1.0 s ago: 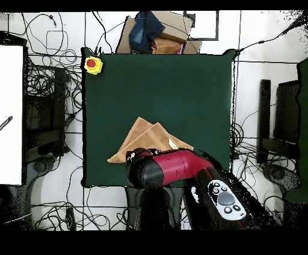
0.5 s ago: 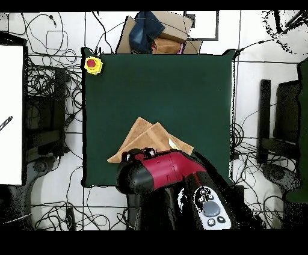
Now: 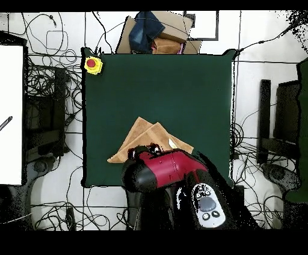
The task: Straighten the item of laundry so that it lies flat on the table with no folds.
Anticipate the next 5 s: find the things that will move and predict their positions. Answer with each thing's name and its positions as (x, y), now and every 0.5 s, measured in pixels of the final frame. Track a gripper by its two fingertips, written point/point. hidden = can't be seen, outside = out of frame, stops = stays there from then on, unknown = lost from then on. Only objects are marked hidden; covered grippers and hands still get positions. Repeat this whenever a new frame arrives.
gripper: (142, 146)/(152, 144) (141, 135)/(150, 133) (141, 133)/(149, 131) (149, 133)/(158, 132) (154, 133)/(162, 132) (155, 134)/(163, 133) (155, 130)/(163, 129) (153, 123)/(161, 123) (153, 125)/(161, 125) (155, 130)/(162, 130) (157, 135)/(165, 135)

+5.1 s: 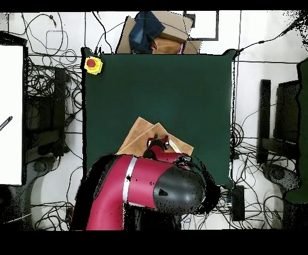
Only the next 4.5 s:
gripper: (157, 135)/(165, 135) (157, 135)/(164, 135) (157, 135)/(164, 135) (156, 135)/(164, 135) (158, 135)/(159, 135) (158, 135)/(158, 135) (160, 139)/(160, 139) (162, 153)/(162, 153) (161, 161)/(161, 161) (157, 170)/(157, 170)

